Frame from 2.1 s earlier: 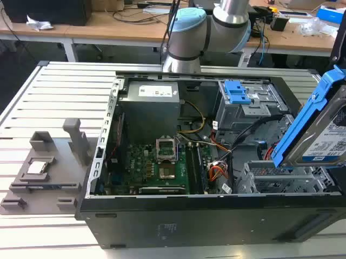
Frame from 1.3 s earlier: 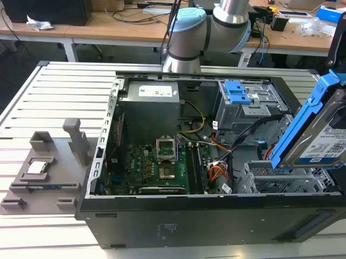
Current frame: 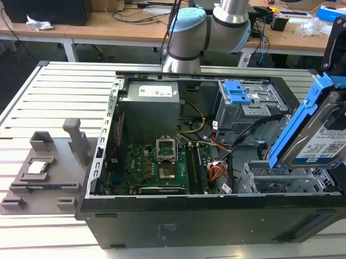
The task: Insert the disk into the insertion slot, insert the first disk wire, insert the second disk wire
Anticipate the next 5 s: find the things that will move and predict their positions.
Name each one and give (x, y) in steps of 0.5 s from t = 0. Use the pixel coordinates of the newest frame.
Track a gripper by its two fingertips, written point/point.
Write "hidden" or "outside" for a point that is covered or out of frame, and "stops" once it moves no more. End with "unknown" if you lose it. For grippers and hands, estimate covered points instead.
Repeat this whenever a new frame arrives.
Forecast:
hard disk in blue caddy: (334, 126) (331, 128) (329, 131) (326, 133) (325, 133) (320, 134) (315, 135) (311, 137) (307, 138) (304, 140) (301, 143)
gripper: (322, 108)/(334, 122) (320, 111)/(331, 125) (318, 113)/(329, 127) (316, 116)/(327, 130) (315, 116)/(326, 130) (312, 116)/(322, 130) (307, 119)/(316, 132) (302, 120)/(311, 134) (298, 121)/(307, 134) (296, 123)/(304, 136) (294, 125)/(302, 138)

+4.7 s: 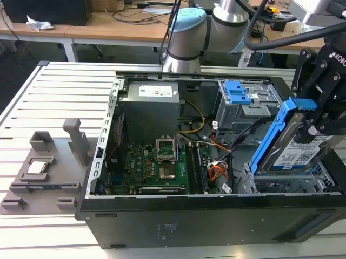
hard disk in blue caddy: (303, 140) (299, 144) (296, 147) (293, 151) (290, 153) (288, 155) (286, 158) (278, 169) (271, 181) stops
gripper: (295, 123)/(303, 136) (292, 127)/(300, 140) (290, 131)/(297, 144) (287, 135)/(295, 148) (285, 139)/(292, 152) (283, 142)/(290, 154) (282, 144)/(288, 157) (281, 144)/(288, 157) (281, 142)/(289, 159) (281, 144)/(288, 157) (284, 151)/(285, 151)

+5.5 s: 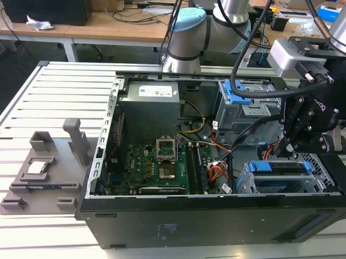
gripper: (284, 151)/(285, 151) (284, 151)/(285, 151) (287, 151)/(287, 151) (289, 153)/(289, 153) (290, 155)/(290, 156) (295, 157)/(295, 157) (295, 158)/(295, 158) (295, 158)/(295, 158) (295, 158)/(295, 158) (294, 155)/(297, 161) (293, 154)/(299, 163)

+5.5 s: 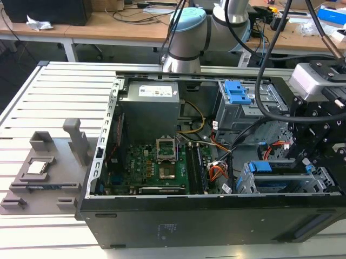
gripper: (293, 154)/(300, 163) (297, 149)/(304, 159) (297, 149)/(304, 158) (296, 146)/(303, 156) (293, 141)/(300, 150) (291, 138)/(298, 147) (292, 138)/(298, 146) (297, 138)/(304, 146) (299, 136)/(306, 144) stops

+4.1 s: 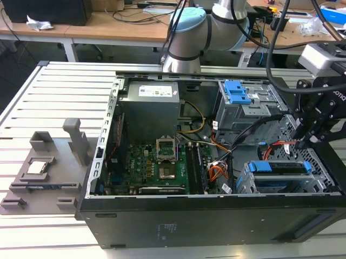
gripper: (299, 135)/(306, 143) (301, 137)/(308, 145) (300, 137)/(308, 145) (303, 139)/(305, 142) (303, 139)/(305, 142) (294, 140)/(297, 143) (291, 141)/(293, 143) stops

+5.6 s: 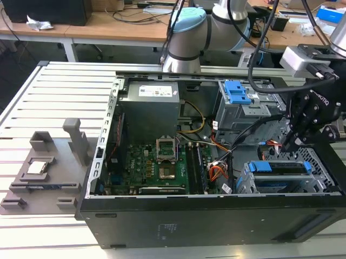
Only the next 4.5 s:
red and black disk power cable: (269, 146) (272, 150) (274, 151) (274, 152) stops
gripper: (291, 143)/(293, 146) (294, 149)/(296, 152) (294, 153)/(296, 156) (295, 153)/(297, 156) (296, 155)/(298, 158) (296, 156)/(297, 159) (294, 159)/(296, 162) (294, 159)/(296, 162) (293, 157)/(297, 163) (297, 152)/(301, 158)

